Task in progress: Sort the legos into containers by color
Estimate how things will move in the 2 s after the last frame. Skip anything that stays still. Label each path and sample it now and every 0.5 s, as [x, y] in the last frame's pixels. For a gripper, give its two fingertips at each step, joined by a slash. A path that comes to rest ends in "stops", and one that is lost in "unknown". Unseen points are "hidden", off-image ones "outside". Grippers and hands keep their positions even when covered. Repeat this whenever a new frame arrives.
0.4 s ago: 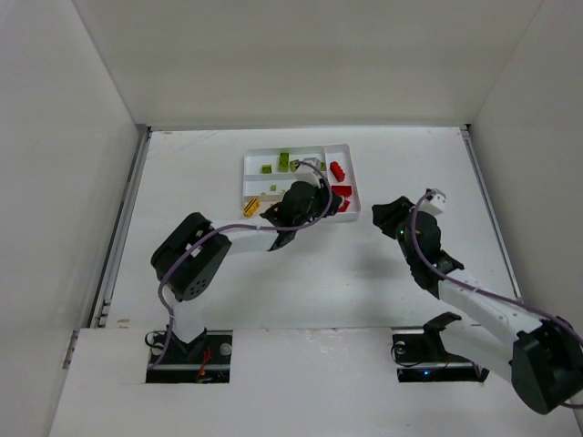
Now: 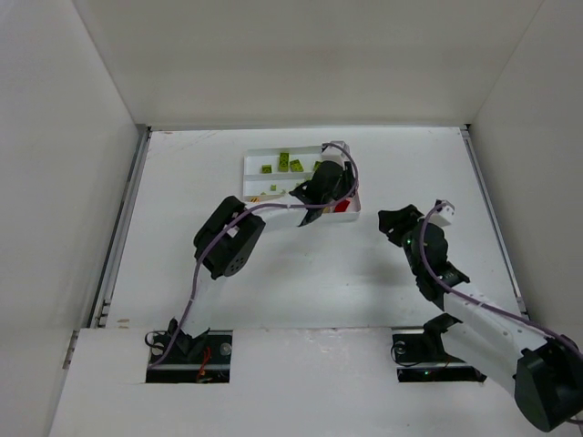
robot's left gripper: [345, 181]/[355, 182] [335, 172]/[346, 172] [324, 167]/[354, 167] [261, 163]/[293, 155] [195, 252]/[225, 234]
robot's right gripper: [381, 211]/[392, 218] [381, 208]/[392, 215] [377, 208]/[391, 218] [369, 212]/[390, 224] [365, 214]/[389, 226]

